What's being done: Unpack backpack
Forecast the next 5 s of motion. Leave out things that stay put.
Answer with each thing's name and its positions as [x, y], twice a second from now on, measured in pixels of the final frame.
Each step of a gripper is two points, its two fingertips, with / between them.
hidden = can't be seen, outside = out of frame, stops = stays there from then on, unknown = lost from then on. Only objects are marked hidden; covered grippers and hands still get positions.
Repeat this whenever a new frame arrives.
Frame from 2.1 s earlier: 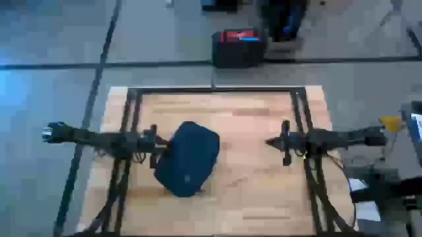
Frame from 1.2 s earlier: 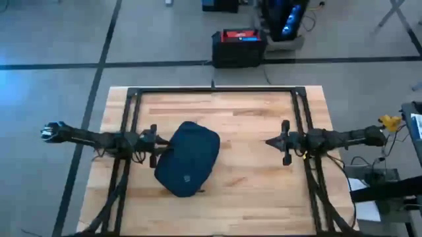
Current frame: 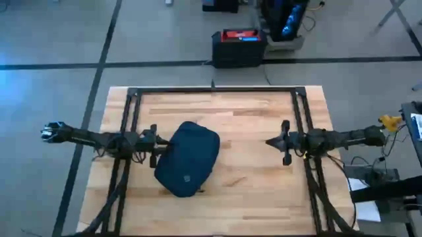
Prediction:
dark blue backpack: [187, 159] [187, 159] [187, 159] [187, 159] [187, 159] [189, 159] [200, 161] [211, 163] [222, 164] [237, 162] [237, 162]
robot's right gripper: [264, 143]/[264, 143] [264, 143]/[264, 143] [264, 141]/[264, 141] [254, 140]/[254, 139] [206, 151]/[206, 150] [201, 162]/[201, 162] [233, 156]/[233, 155] [207, 152]/[207, 151] [221, 160]/[221, 160] [245, 166]/[245, 166] [257, 182]/[256, 174]

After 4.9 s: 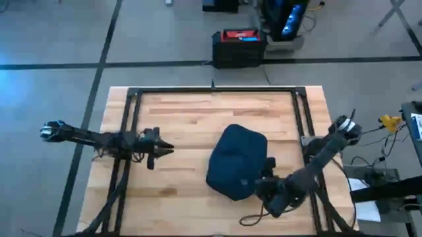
dark blue backpack: [237, 162] [237, 162] [237, 162] [237, 162] [237, 162] [237, 162] [237, 161] [238, 159] [239, 154] stops
robot's left gripper: [175, 148]/[174, 151] [173, 155]/[171, 158] [175, 156]/[174, 159] [186, 164]/[185, 168] [202, 176]/[201, 180] [201, 185]/[200, 189] [217, 193]/[215, 197] [222, 183]/[221, 187] [217, 171]/[217, 175] [227, 180]/[226, 185] [227, 177]/[226, 188]
robot's right gripper: [257, 179]/[256, 174] [263, 196]/[262, 184] [258, 197]/[260, 188] [257, 196]/[258, 193] [254, 192]/[255, 189] [255, 189]/[256, 187] [259, 182]/[259, 182] [259, 185]/[259, 185] [243, 186]/[243, 186] [239, 183]/[239, 183] [241, 181]/[241, 181]

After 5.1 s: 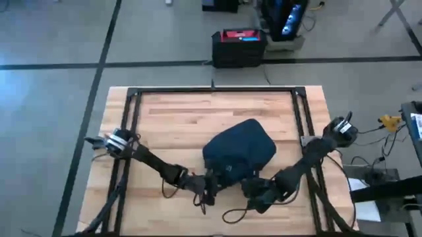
dark blue backpack: [239, 153] [239, 150] [220, 149] [219, 154] stops
robot's left gripper: [227, 174]/[227, 184] [221, 174]/[221, 174] [193, 159]/[193, 159] [185, 149]/[186, 154] [219, 175]/[218, 185] [221, 176]/[220, 186] [223, 175]/[222, 183] [224, 172]/[224, 179] [216, 174]/[216, 174] [206, 169]/[206, 169] [225, 174]/[225, 179]
robot's right gripper: [241, 181]/[241, 181] [246, 179]/[246, 179] [259, 170]/[259, 170] [230, 187]/[230, 187] [229, 183]/[229, 183] [230, 182]/[230, 182] [230, 183]/[230, 183] [229, 183]/[229, 183] [237, 185]/[237, 185] [247, 180]/[247, 180] [238, 187]/[238, 187]

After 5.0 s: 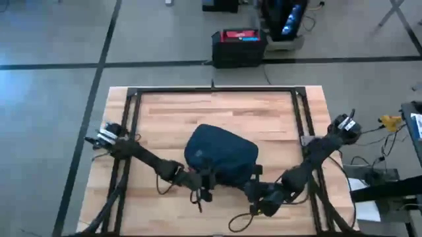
dark blue backpack: [221, 156] [222, 155] [222, 154] [222, 154] [222, 153] [219, 150] [209, 153] [200, 155] [200, 155] [200, 154] [199, 161]
robot's left gripper: [225, 174]/[225, 179] [231, 172]/[232, 179] [215, 172]/[215, 172] [235, 181]/[235, 187] [238, 175]/[238, 177] [208, 172]/[208, 172] [178, 153]/[179, 154] [188, 167]/[188, 176] [204, 187]/[204, 193] [205, 179]/[206, 184] [201, 189]/[201, 189]
robot's right gripper: [238, 187]/[238, 187] [240, 187]/[240, 187] [252, 179]/[252, 179] [245, 182]/[245, 182] [248, 181]/[248, 181] [258, 170]/[258, 170] [230, 192]/[230, 192] [214, 187]/[214, 187] [214, 187]/[214, 187] [214, 187]/[214, 187] [231, 172]/[231, 172]

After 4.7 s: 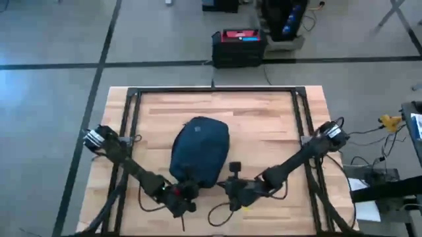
dark blue backpack: [200, 153] [198, 167] [202, 151] [202, 153] [201, 157] [199, 165] [200, 167] [202, 163] stops
robot's left gripper: [205, 183]/[205, 183] [197, 194]/[197, 194] [203, 177]/[203, 177] [204, 179]/[204, 179] [204, 182]/[204, 182] [197, 195]/[197, 195] [197, 194]/[197, 194] [201, 187]/[201, 187] [204, 192]/[205, 192] [201, 187]/[201, 191] [199, 189]/[200, 193]
robot's right gripper: [218, 183]/[218, 183] [236, 167]/[236, 166] [222, 183]/[222, 179] [213, 184]/[214, 174] [215, 178]/[215, 177] [233, 152]/[233, 152] [238, 144]/[238, 144] [223, 173]/[224, 165] [208, 185]/[207, 178] [217, 167]/[217, 167] [225, 133]/[225, 133]

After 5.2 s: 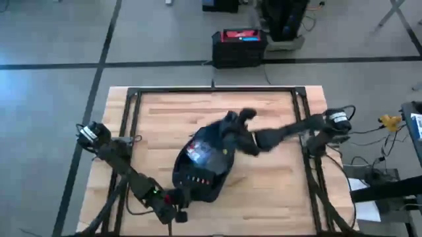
blue and white plastic package: [202, 149] [202, 149] [202, 149] [202, 149] [202, 149] [202, 149] [202, 149] [201, 150] [197, 149] [203, 142] [210, 135]
robot's left gripper: [198, 193]/[199, 197] [197, 196]/[197, 200] [197, 197]/[197, 202] [200, 179]/[201, 183] [207, 136]/[209, 139] [195, 103]/[197, 106] [184, 126]/[186, 129] [181, 144]/[183, 146] [181, 151]/[183, 153] [184, 153]/[185, 156] [186, 156]/[187, 158]
robot's right gripper: [230, 110]/[230, 110] [230, 111]/[231, 110] [229, 114]/[234, 105] [231, 108]/[237, 100] [230, 112]/[236, 103] [239, 129]/[241, 120] [232, 155]/[231, 144] [213, 157]/[210, 148] [207, 152]/[201, 143] [205, 149]/[202, 144] [217, 145]/[216, 138]

